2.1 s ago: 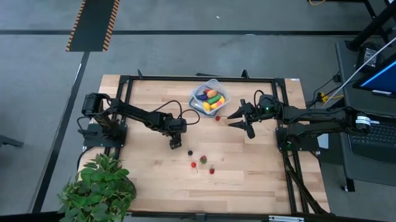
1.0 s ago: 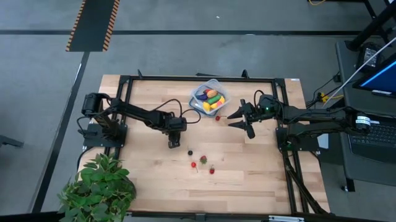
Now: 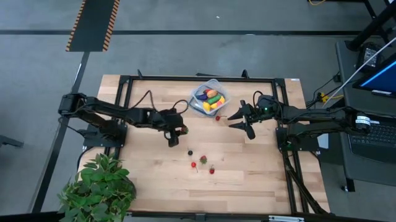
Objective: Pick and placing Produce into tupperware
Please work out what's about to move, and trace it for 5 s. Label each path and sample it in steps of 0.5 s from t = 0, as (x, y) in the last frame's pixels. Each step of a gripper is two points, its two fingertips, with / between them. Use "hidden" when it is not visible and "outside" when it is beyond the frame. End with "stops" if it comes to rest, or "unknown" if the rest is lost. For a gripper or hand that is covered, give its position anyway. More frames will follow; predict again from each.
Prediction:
red strawberry with green top: (184, 130) (185, 128) (181, 126) (181, 118) (189, 118) hidden hidden hidden hidden hidden hidden
robot's left gripper: (186, 128)/(187, 133) (188, 126)/(188, 131) (185, 127)/(185, 132) (184, 116)/(185, 121) (187, 115)/(188, 121) (206, 113)/(207, 118) (210, 108)/(210, 112) (211, 98)/(211, 102) (207, 98)/(207, 102) stops

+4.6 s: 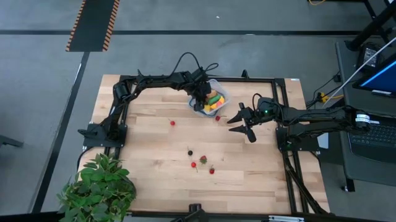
robot's left gripper: (207, 100)/(207, 104) (207, 97)/(208, 104) (207, 90)/(207, 99) (204, 104)/(204, 115) (190, 114)/(190, 125) (186, 117)/(186, 128) stops
robot's right gripper: (229, 130)/(227, 123) (229, 130)/(227, 123) (229, 130)/(227, 123) (229, 131)/(228, 125) (229, 131)/(227, 124) (227, 132)/(227, 127) (225, 127)/(226, 121) (223, 121)/(224, 116) stops

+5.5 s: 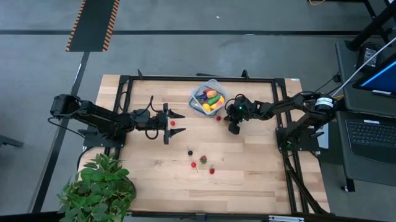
dark red cherry: (218, 118) (217, 124) (217, 125) (223, 126) (231, 126) (232, 124) (231, 116) (227, 112) (219, 111) (211, 106) (207, 104)
robot's right gripper: (225, 120)/(225, 120) (223, 126)/(223, 125) (221, 126)/(221, 126) (225, 127)/(225, 127) (233, 127)/(233, 127) (234, 126)/(234, 126) (233, 117)/(233, 117) (229, 114)/(229, 114) (225, 111)/(225, 111) (217, 106)/(217, 106) (213, 102)/(213, 102)

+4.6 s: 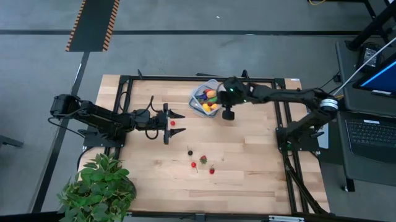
robot's right gripper: (216, 104)/(216, 104) (214, 102)/(214, 102) (216, 105)/(216, 105) (216, 105)/(216, 105) (216, 106)/(216, 105) (216, 108)/(216, 105) (212, 102)/(211, 98) (217, 101)/(217, 101) (220, 116)/(220, 116) (227, 125)/(227, 125) (233, 129)/(233, 129)

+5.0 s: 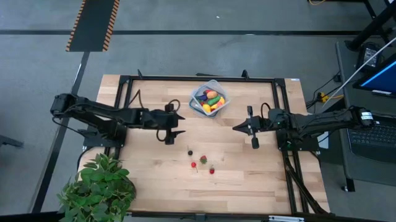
robot's left gripper: (185, 120)/(186, 131) (182, 125)/(180, 136) (178, 124)/(175, 134) (175, 118)/(174, 127) (175, 118)/(174, 126) (174, 121)/(173, 129) (175, 121)/(174, 129) (174, 120)/(174, 128) (173, 121)/(173, 128) (173, 124)/(173, 127) (173, 124)/(173, 128)

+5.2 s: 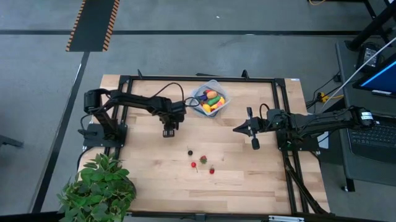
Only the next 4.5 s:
bright red cherry: hidden (175, 119) (179, 118) (182, 120) (182, 123) (179, 120) (179, 114) (180, 118) (186, 115) (193, 110)
robot's left gripper: (173, 124)/(173, 127) (176, 120)/(176, 124) (181, 115)/(181, 119) (186, 120)/(185, 125) (186, 122)/(185, 126) (182, 120)/(182, 124) (182, 112)/(182, 116) (183, 119)/(183, 123) (187, 115)/(187, 119) (197, 109)/(196, 113)

